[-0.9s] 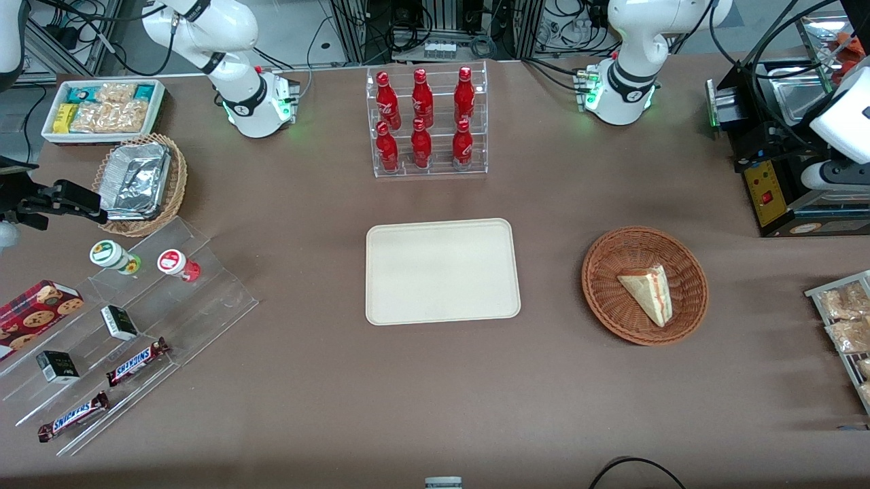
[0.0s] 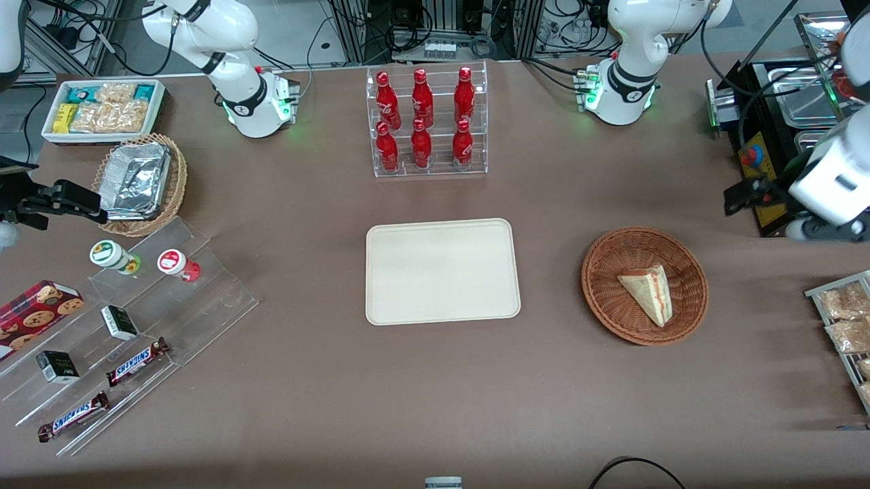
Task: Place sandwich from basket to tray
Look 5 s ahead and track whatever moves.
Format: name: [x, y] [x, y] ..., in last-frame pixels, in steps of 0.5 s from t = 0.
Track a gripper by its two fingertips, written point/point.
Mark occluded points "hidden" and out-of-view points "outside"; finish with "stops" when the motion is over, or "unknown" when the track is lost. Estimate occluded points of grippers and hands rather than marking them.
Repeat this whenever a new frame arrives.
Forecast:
triangular sandwich: [648, 292] [648, 292] [648, 292] [648, 292] [648, 292] [623, 286] [580, 276] [538, 267] [489, 268] [448, 268] [443, 266]
gripper: [728, 211]/[785, 210] [685, 254]/[729, 244] [655, 268]/[692, 255] [644, 278]/[677, 265] [641, 284]/[668, 272] [645, 278]/[654, 274] [621, 257]/[627, 255] [538, 240]/[545, 239] [467, 247]/[473, 246] [446, 249]/[452, 249] [442, 249]/[447, 249]

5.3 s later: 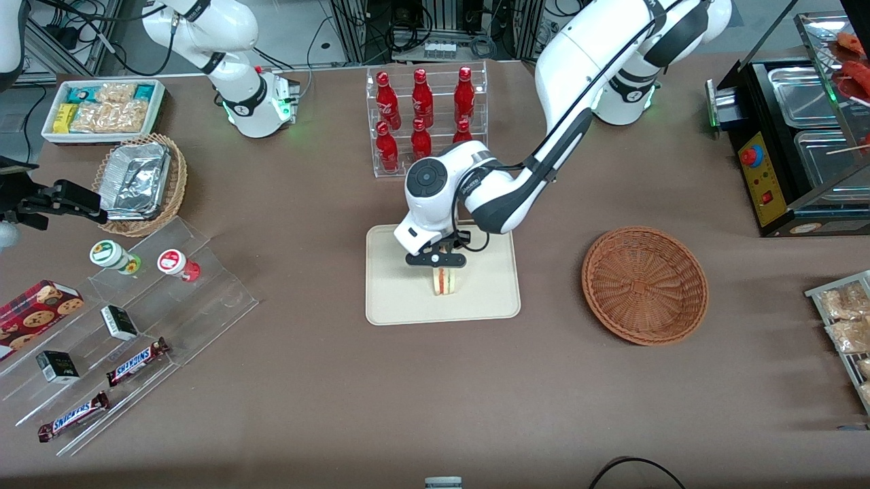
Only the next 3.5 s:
gripper: [440, 251]/[448, 251] [425, 253]/[458, 253] [454, 253]/[495, 248] [532, 244]/[579, 231] [615, 213]/[669, 203] [665, 182]/[723, 180] [708, 153]/[767, 156] [711, 159]/[771, 162]

